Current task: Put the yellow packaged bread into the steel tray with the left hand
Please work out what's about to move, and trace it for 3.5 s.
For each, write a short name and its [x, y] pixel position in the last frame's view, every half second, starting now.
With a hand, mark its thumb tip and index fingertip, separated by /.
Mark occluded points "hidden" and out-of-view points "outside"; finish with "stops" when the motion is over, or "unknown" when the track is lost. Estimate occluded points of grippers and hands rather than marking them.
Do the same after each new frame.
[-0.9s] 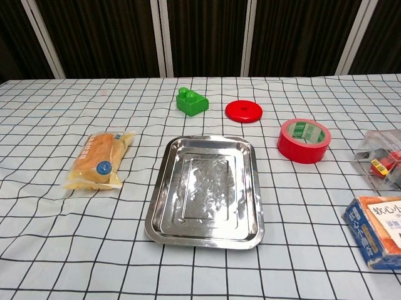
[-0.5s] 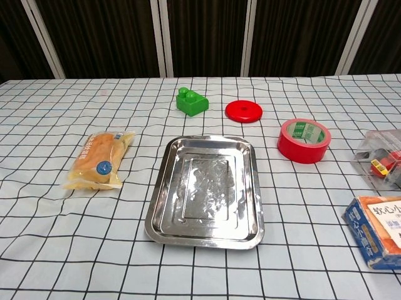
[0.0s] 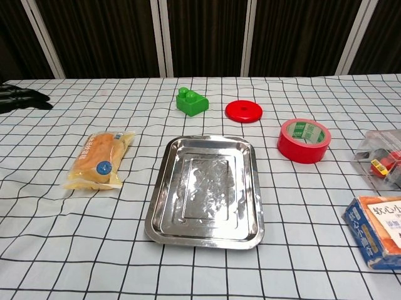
yellow packaged bread: [100, 160] [100, 160] [98, 158] [101, 154] [116, 130] [166, 133] [227, 176] [228, 176]
left robot hand: [0, 164]/[52, 107] [48, 182]/[103, 125] [68, 185]/[120, 136] [79, 180]/[125, 141] [100, 154]/[137, 117] [153, 155]/[187, 116] [206, 191]/[255, 137] [182, 183]/[239, 111]

